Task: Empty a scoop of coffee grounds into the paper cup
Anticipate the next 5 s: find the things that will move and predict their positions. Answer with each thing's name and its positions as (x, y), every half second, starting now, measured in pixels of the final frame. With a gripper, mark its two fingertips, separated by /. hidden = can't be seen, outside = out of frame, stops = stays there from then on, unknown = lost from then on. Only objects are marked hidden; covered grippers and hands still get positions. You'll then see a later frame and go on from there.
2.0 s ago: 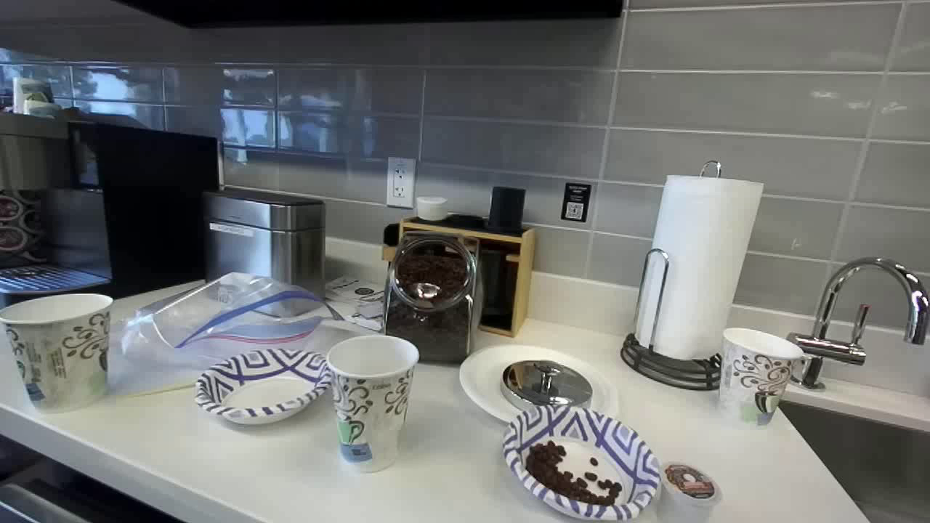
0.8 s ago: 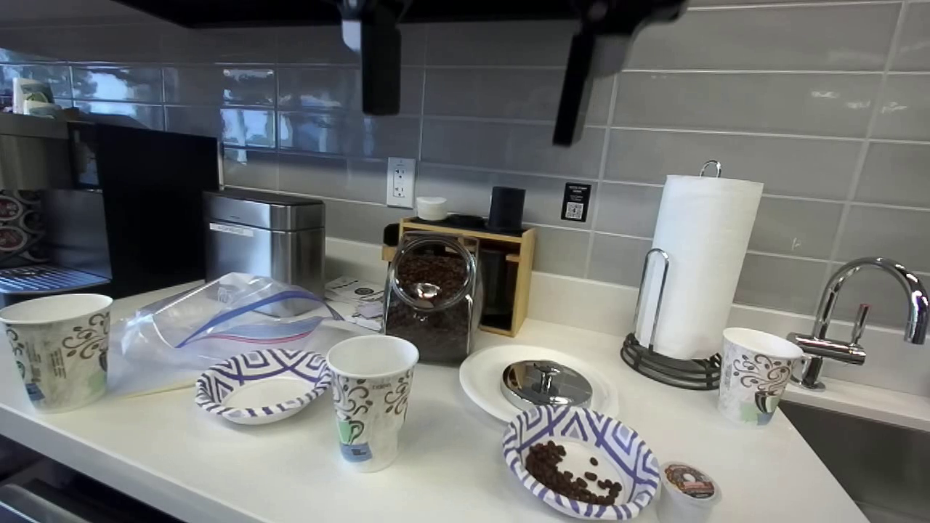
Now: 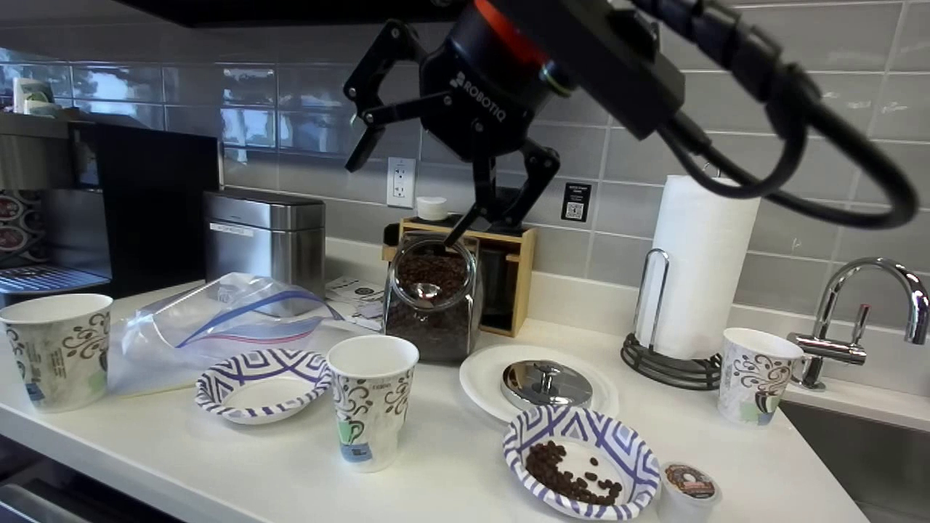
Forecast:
gripper: (445, 240)/(357, 171) (449, 257)/(370, 187) (448, 290)/(391, 221) (450, 309)/(407, 248) (457, 321)/(421, 265) (442, 314)/(413, 259) (437, 317)/(410, 262) (427, 317)/(407, 276) (426, 325)/(402, 269) (410, 315)/(398, 287) (403, 306)/(402, 303)

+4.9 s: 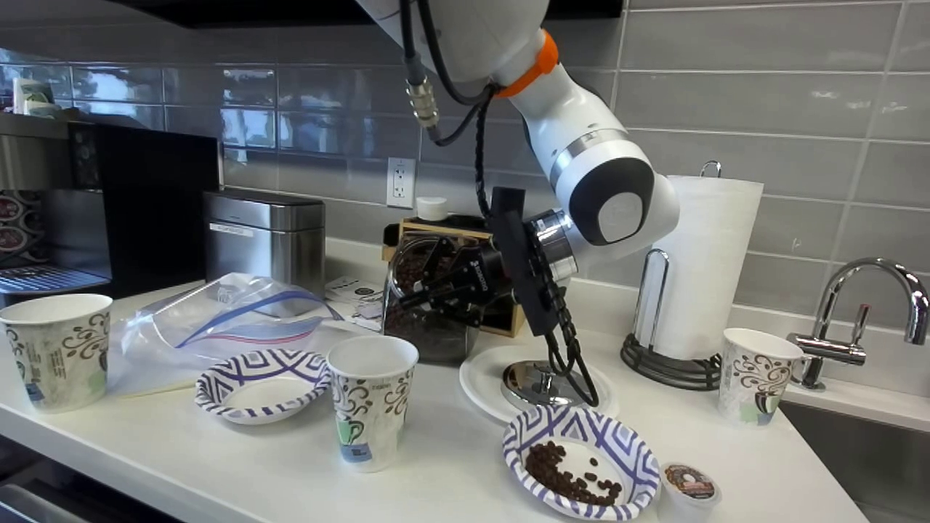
metal scoop: (418, 289) (421, 286) (426, 278) (425, 274) (424, 273) (425, 273) (425, 272) (425, 268) (426, 264) stops
gripper: (403, 305)/(401, 303) (408, 302)/(407, 300) (418, 280)/(417, 277) (411, 282)/(410, 280) (413, 292)/(412, 290) (416, 293)/(415, 291) (412, 290)/(411, 288) (413, 283)/(412, 281) (414, 278)/(413, 276) (413, 268)/(411, 265) (416, 259)/(415, 256)

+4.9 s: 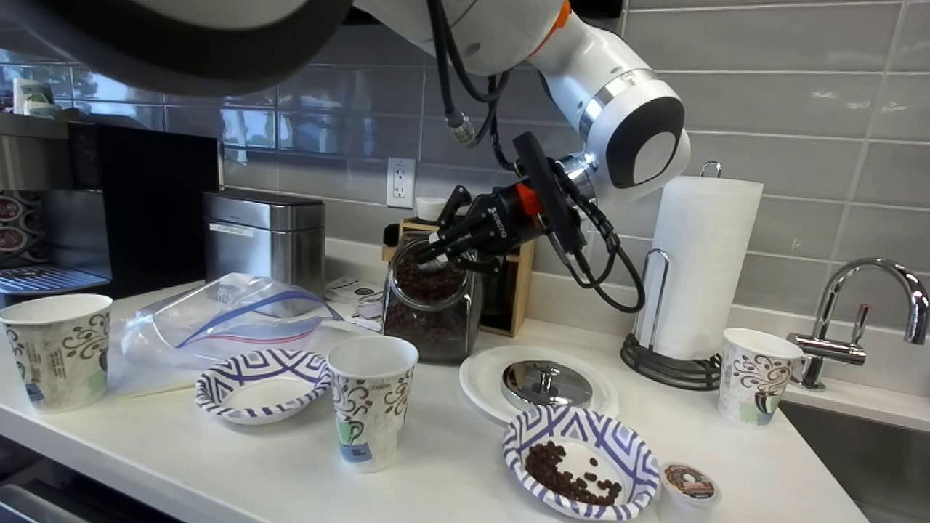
metal scoop: (424, 257) (422, 258) (421, 258) (413, 262) (407, 276) (398, 294) (395, 308) (393, 314) (395, 318) stops
gripper: (417, 260)/(416, 258) (416, 256)/(415, 253) (419, 259)/(417, 256) (412, 267)/(410, 263) (415, 296)/(412, 293) (403, 322)/(400, 319) (411, 343)/(407, 340) (407, 346)/(403, 345) (410, 351)/(406, 349) stops

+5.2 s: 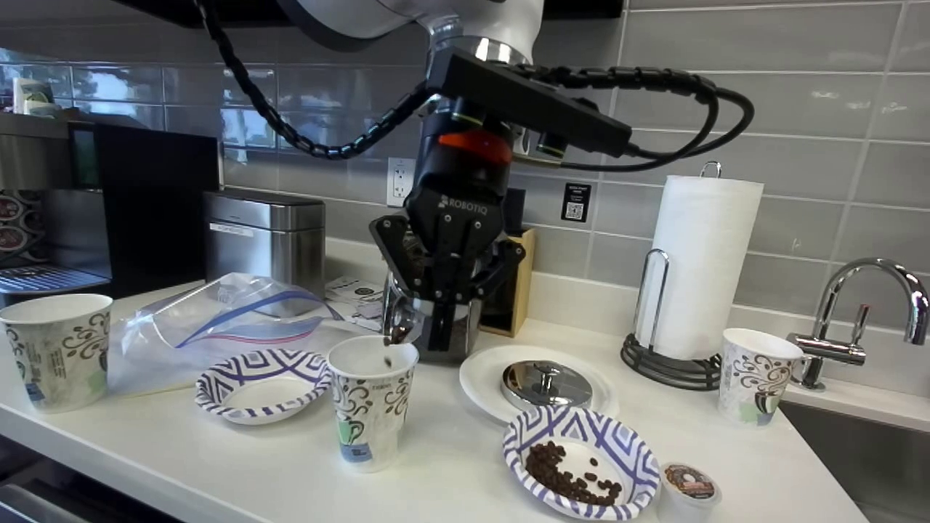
metal scoop: (404, 321) (407, 315) (403, 303) (397, 299) (401, 299) (401, 303) (401, 299) (408, 284) (411, 270) stops
gripper: (437, 349)/(432, 348) (442, 339)/(438, 339) (430, 323)/(426, 324) (421, 321)/(417, 321) (423, 318)/(418, 319) (420, 323)/(415, 324) (415, 324)/(411, 324) (423, 310)/(419, 310) (420, 292)/(416, 290) (428, 291)/(425, 289) (414, 287)/(411, 285)

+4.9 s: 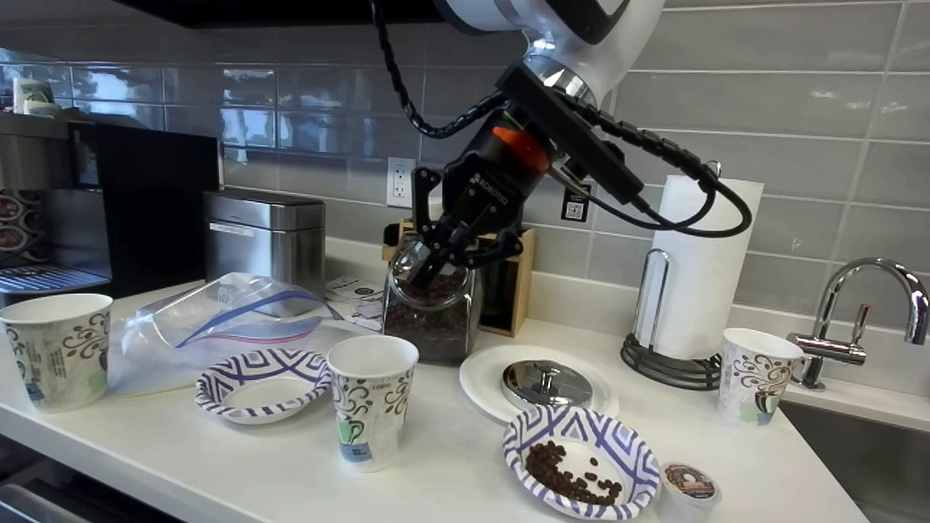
metal scoop: (414, 266) (420, 273) (430, 277) (431, 277) (430, 276) (429, 276) (430, 277) (431, 281) stops

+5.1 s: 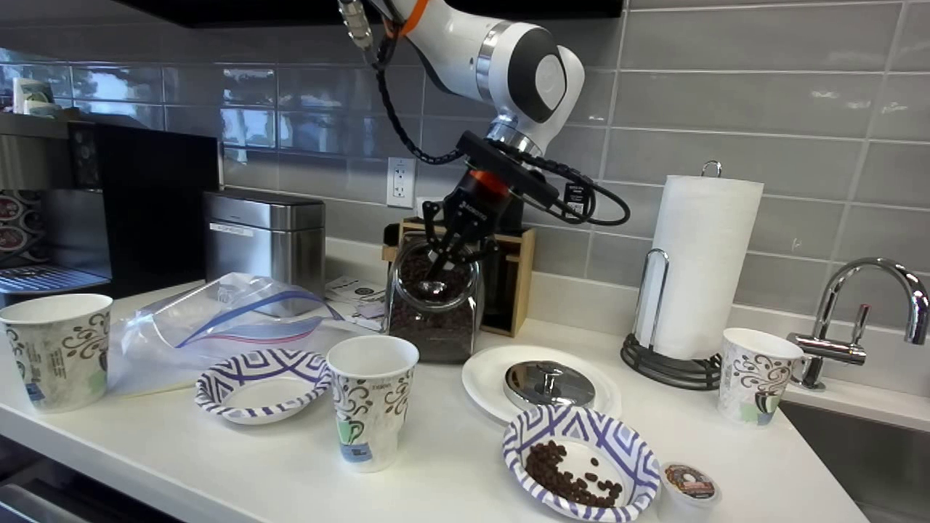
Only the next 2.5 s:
gripper: (429, 280)/(428, 280) (424, 264)/(423, 264) (433, 261)/(432, 261) (435, 263)/(414, 253) (461, 246)/(401, 223) (482, 224)/(410, 200)

